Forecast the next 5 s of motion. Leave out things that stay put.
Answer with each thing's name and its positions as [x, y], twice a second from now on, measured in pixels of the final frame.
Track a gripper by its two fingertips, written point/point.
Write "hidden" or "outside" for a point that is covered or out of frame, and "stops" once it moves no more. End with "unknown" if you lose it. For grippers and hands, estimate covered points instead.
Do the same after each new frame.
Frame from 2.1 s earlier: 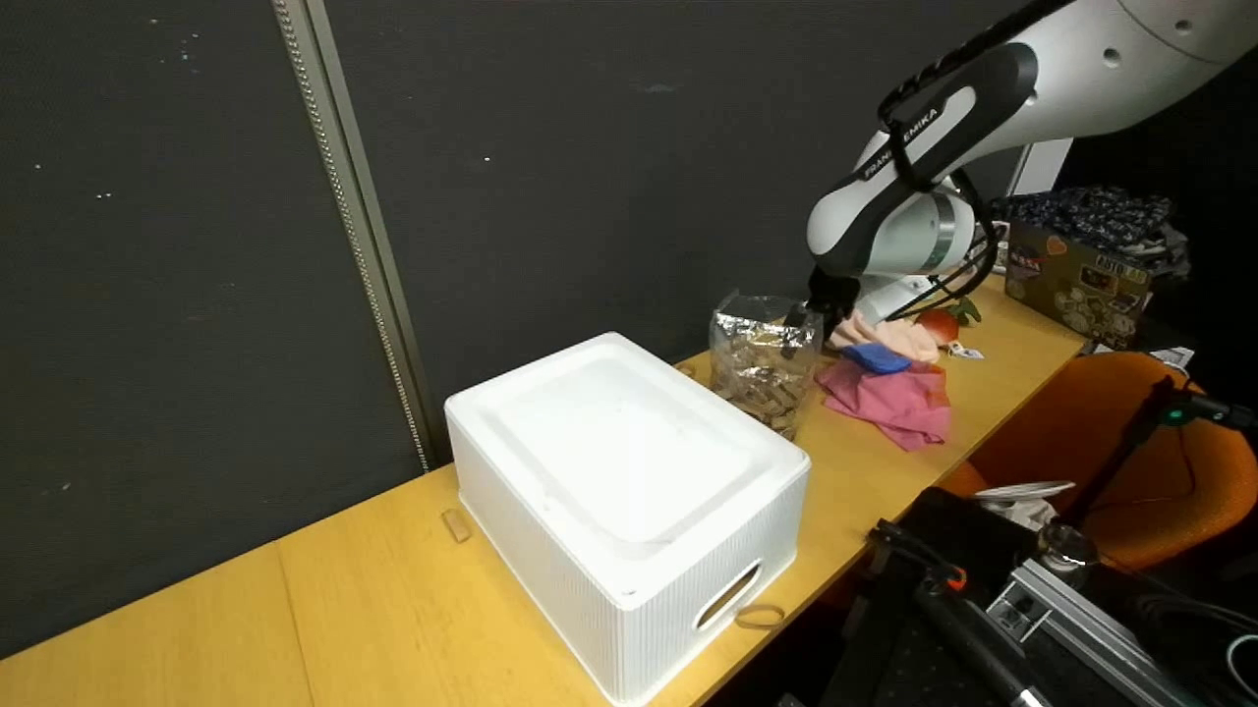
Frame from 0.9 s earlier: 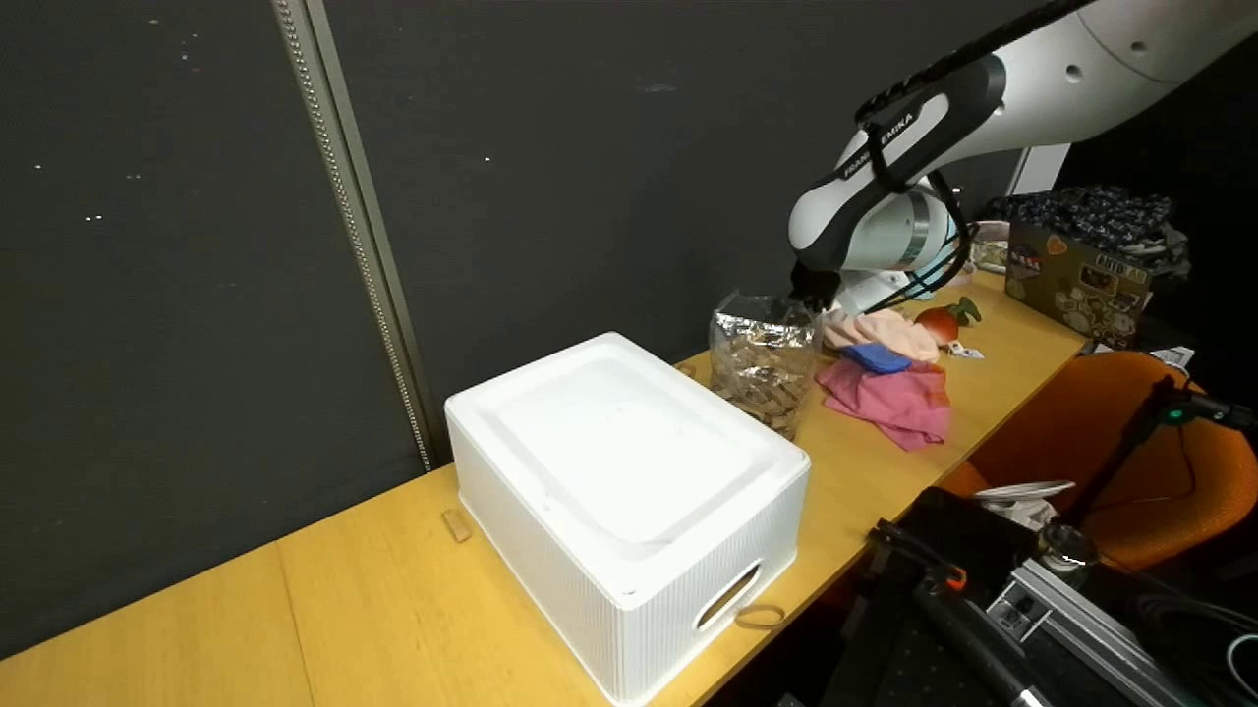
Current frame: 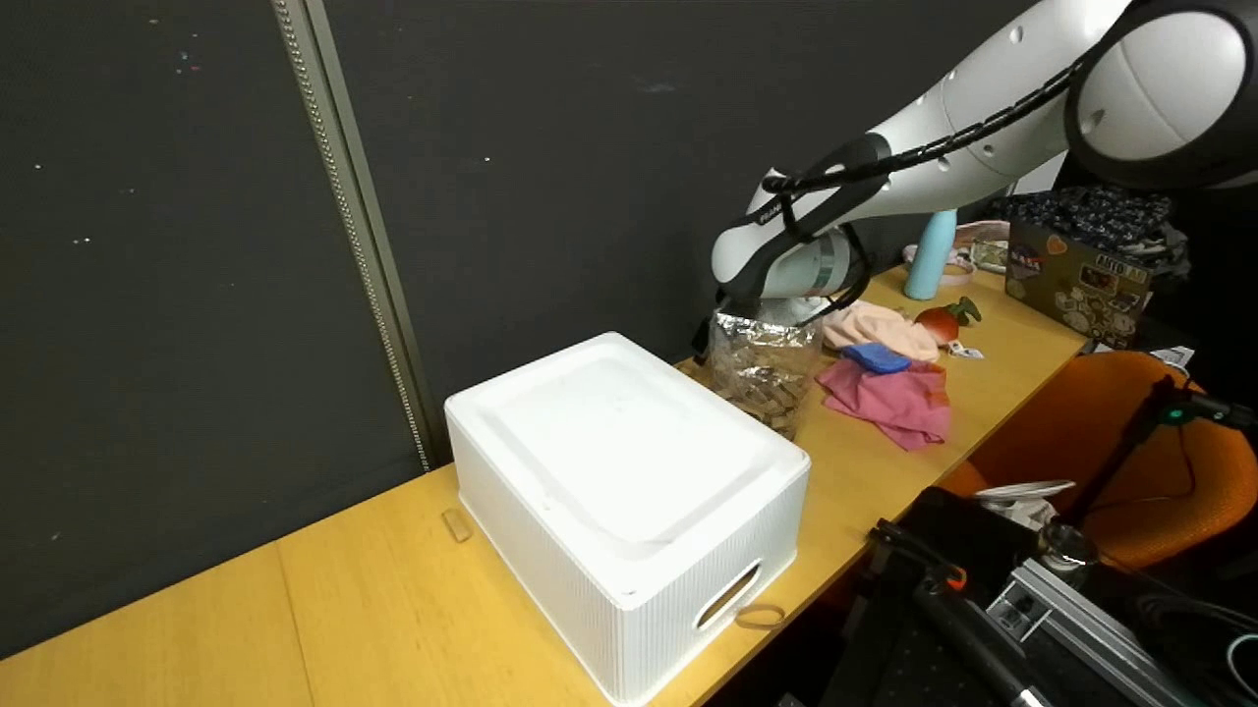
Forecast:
tan rubber band: [686, 371] [686, 371] [686, 371] [685, 370] [684, 365] [699, 344] [723, 299] [764, 266] [760, 284] [756, 302] [753, 318]
gripper: [729, 343]/[701, 363] [717, 355]/[691, 375] [709, 353]/[683, 374] [697, 364]/[685, 374] [689, 370]/[689, 370] [707, 348]/[707, 348] [727, 300]/[727, 300] [771, 258]/[770, 258] [796, 263]/[795, 263] [777, 291]/[776, 291] [767, 297]/[752, 308]

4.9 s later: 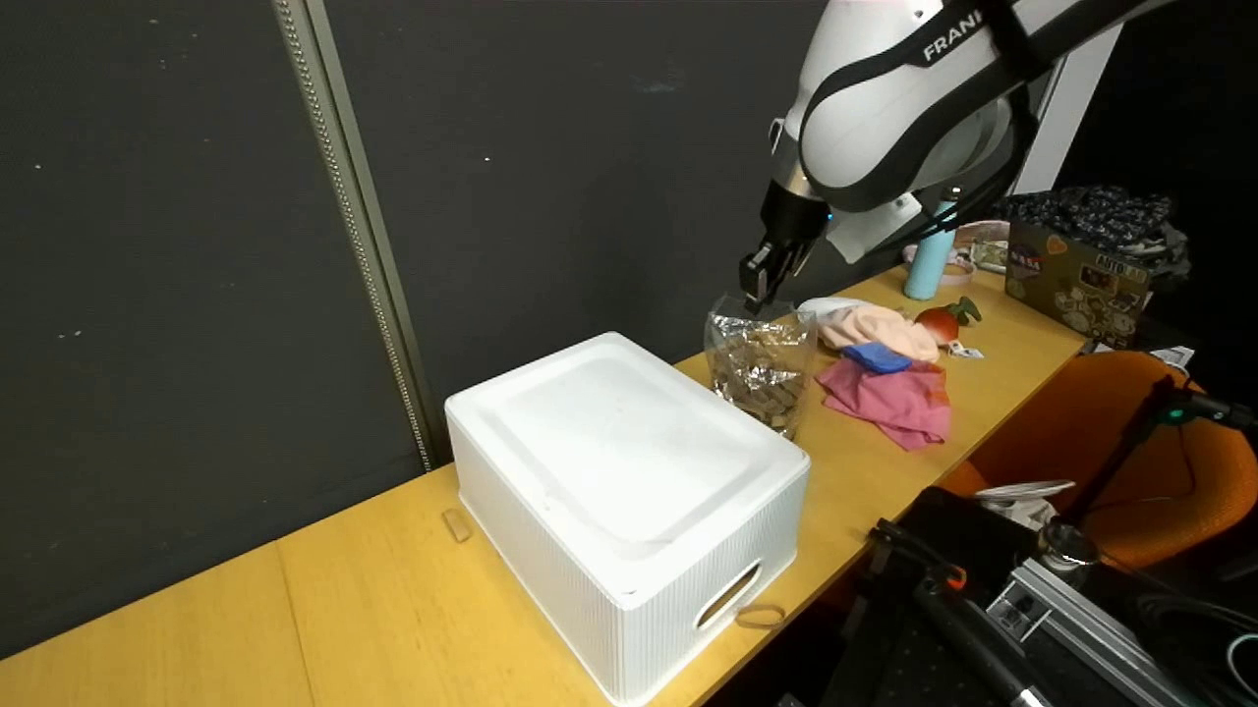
gripper: [765, 301]/[753, 309] [812, 260]/[778, 282] [833, 291]/[794, 313] [806, 330]/[766, 348] [806, 332]/[766, 343] [813, 321]/[774, 329] [782, 342]/[745, 350] [765, 370]/[728, 378] [756, 381]/[720, 389] [744, 393]/[719, 399] [736, 399]/[733, 400]

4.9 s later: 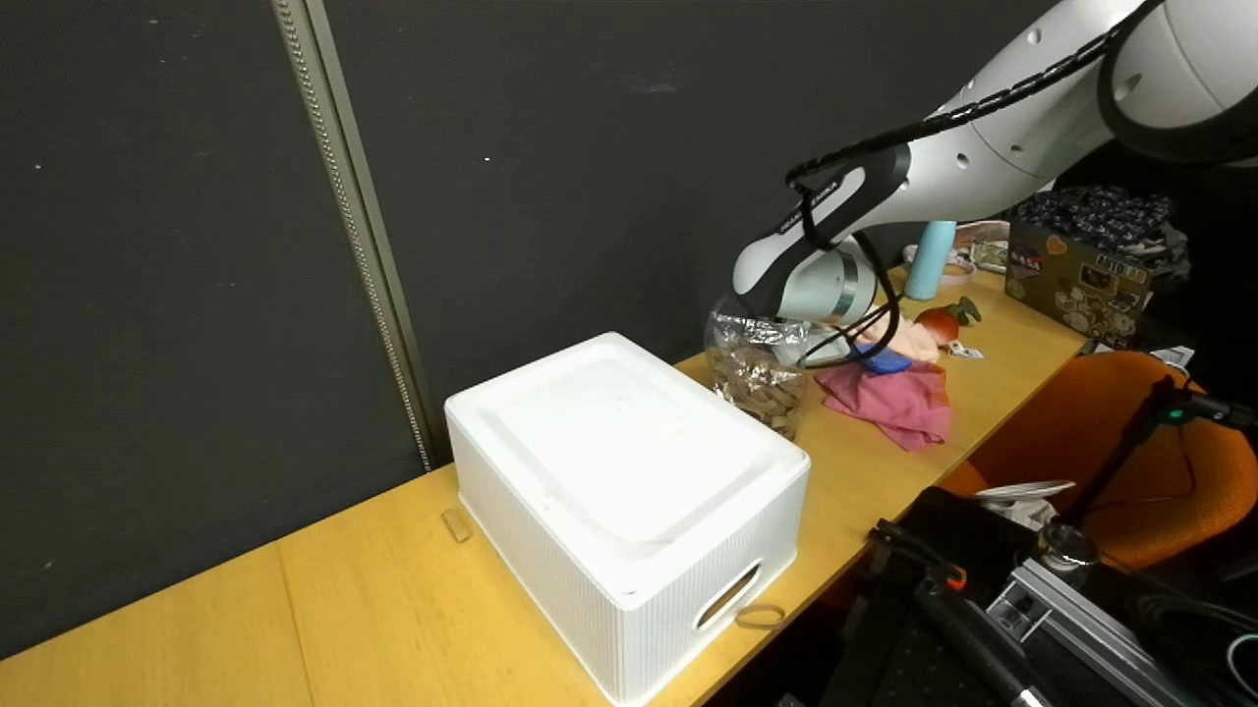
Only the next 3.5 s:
tan rubber band: hidden hidden [776, 285] [747, 242] [743, 296] [746, 322] hidden hidden
gripper: [737, 399]/[730, 401] [753, 370]/[752, 370] [771, 280]/[770, 280] [740, 229]/[738, 230] [736, 289]/[734, 289] [740, 318]/[735, 321] [760, 292]/[728, 302] [796, 250]/[748, 264]

